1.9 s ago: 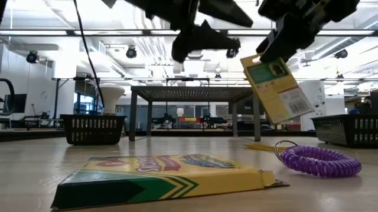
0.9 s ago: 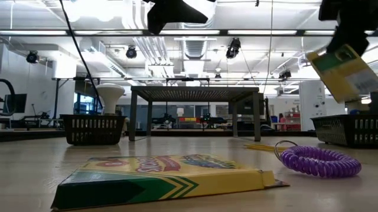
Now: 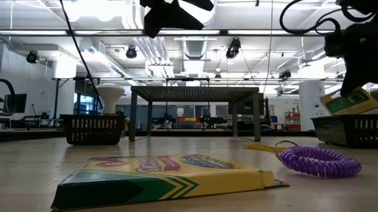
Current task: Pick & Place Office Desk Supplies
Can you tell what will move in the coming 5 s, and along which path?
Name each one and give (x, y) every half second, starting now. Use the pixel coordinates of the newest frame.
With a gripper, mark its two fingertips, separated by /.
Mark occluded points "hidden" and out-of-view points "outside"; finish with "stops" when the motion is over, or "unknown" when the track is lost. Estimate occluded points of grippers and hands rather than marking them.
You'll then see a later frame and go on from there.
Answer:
yellow and green crayon box: (162, 178) (162, 178) (162, 178) (162, 178) (166, 172) (173, 159) (177, 153) (177, 153) (184, 152) (198, 151) (206, 150)
robot's left gripper: (202, 27)/(210, 8) (194, 37)/(203, 19) (180, 55)/(188, 35) (179, 73)/(177, 49) (197, 121)/(162, 123) (179, 127)/(161, 150) (186, 77)/(180, 80) (107, 142)/(118, 130) (125, 162)/(142, 146) (166, 145)/(181, 130) (183, 97)/(180, 91)
robot's right gripper: (345, 96)/(345, 96) (341, 96)/(342, 98) (333, 77)/(335, 85) (308, 57)/(308, 68) (306, 85)/(305, 91) (303, 86)/(302, 92) (283, 52)/(282, 69) (273, 63)/(268, 83) (262, 102)/(262, 124) (249, 127)/(245, 143) (247, 132)/(237, 132)

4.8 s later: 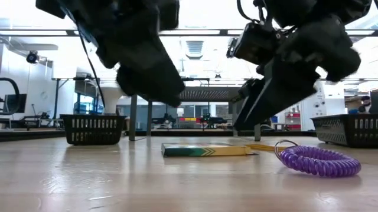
yellow and green crayon box: (206, 150) (206, 150) (204, 150) (193, 150) (193, 150) (193, 150) (184, 149) (185, 149) (189, 150) (189, 150) (196, 150)
robot's left gripper: (177, 106)/(180, 90) (179, 106)/(178, 104) (174, 124)/(174, 124) (171, 127)/(170, 128) (164, 134)/(160, 134) (151, 143)/(145, 146) (156, 141)/(151, 143) (157, 140)/(152, 142) (166, 125)/(160, 125) (136, 149)/(127, 156) (163, 142)/(162, 145)
robot's right gripper: (250, 124)/(239, 129) (264, 139)/(251, 142) (259, 153)/(246, 149) (246, 154)/(237, 151) (245, 142)/(237, 141) (238, 143)/(232, 144) (230, 153)/(227, 152) (224, 160)/(224, 160) (230, 115)/(230, 115) (235, 127)/(234, 129) (245, 132)/(241, 135)

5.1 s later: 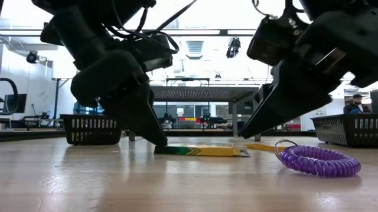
yellow and green crayon box: (198, 150) (196, 149) (189, 148) (188, 148) (192, 148) (197, 148) (201, 148) (205, 148) (206, 148) (202, 149) (195, 149)
robot's left gripper: (165, 141)/(164, 144) (169, 140)/(168, 142) (171, 139)/(169, 138) (186, 124)/(184, 121) (148, 145)/(144, 151) (155, 145)/(152, 150) (160, 142)/(158, 146) (163, 142)/(160, 145) (163, 141)/(161, 145) (166, 140)/(163, 143) (166, 140)/(164, 143)
robot's right gripper: (250, 132)/(245, 135) (250, 151)/(246, 152) (234, 154)/(231, 151) (234, 129)/(233, 129) (235, 145)/(237, 147) (230, 145)/(235, 151) (228, 144)/(237, 154) (231, 143)/(239, 153) (238, 141)/(245, 149) (230, 148)/(238, 155) (222, 135)/(228, 146)

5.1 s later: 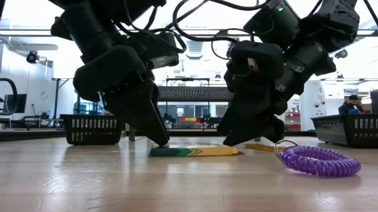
yellow and green crayon box: (194, 150) (196, 150) (198, 150) (202, 150) (206, 150) (206, 149) (205, 143) (203, 142) (202, 141) (203, 136) (203, 135)
robot's left gripper: (167, 140)/(164, 143) (169, 127)/(165, 128) (156, 146)/(152, 150) (163, 146)/(160, 152) (162, 149)/(159, 155) stops
robot's right gripper: (220, 133)/(226, 144) (226, 136)/(231, 145) (233, 140)/(237, 149) (226, 136)/(232, 147) (245, 138)/(249, 148) (256, 135)/(260, 148) (242, 139)/(246, 153) (234, 139)/(239, 151) (229, 138)/(235, 150) (217, 128)/(226, 145) (212, 125)/(222, 141)

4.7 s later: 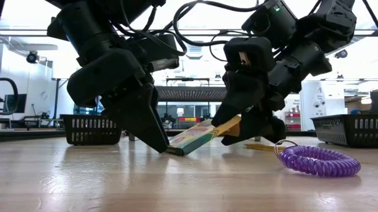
yellow and green crayon box: (202, 135) (203, 135) (201, 129) (232, 118) (258, 104) (301, 88) (353, 91) (350, 98) (347, 106) (346, 111) (346, 116)
robot's left gripper: (163, 150)/(160, 155) (165, 148)/(163, 153) (166, 133)/(162, 136) (160, 76)/(156, 69) (160, 61)/(158, 54) (159, 63)/(157, 56) (160, 62)/(158, 56) (158, 64)/(155, 59) stops
robot's right gripper: (214, 125)/(223, 142) (213, 126)/(220, 139) (214, 124)/(218, 131) (223, 98)/(225, 103) (235, 85)/(236, 88) (295, 76)/(295, 78) (340, 81)/(341, 82) (339, 98)/(341, 99) (335, 98)/(342, 100) (337, 99)/(349, 102) (341, 99)/(352, 102)

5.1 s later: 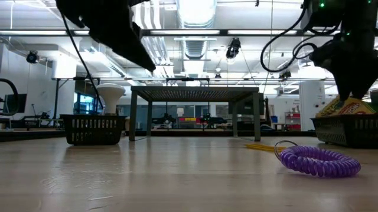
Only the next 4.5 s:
long yellow cord: (272, 148) (272, 148) (272, 148) (272, 148) (272, 148) (269, 148) (266, 148) (255, 132) (228, 93) (199, 71)
robot's left gripper: (155, 69)/(152, 65) (148, 81)/(144, 79) (166, 64)/(165, 57) (204, 71)/(206, 67) (185, 43)/(186, 31) (174, 8)/outside (174, 9)/outside (174, 9)/outside (179, 15)/outside (190, 22)/(191, 9)
robot's right gripper: (345, 100)/(356, 102) (345, 100)/(356, 102) (299, 69)/(300, 80) (299, 66)/(296, 76) (293, 125)/(275, 123) (292, 167)/(277, 161) (285, 165)/(283, 164) (272, 115)/(272, 115) (247, 50)/(247, 50) (219, 24)/(219, 24)

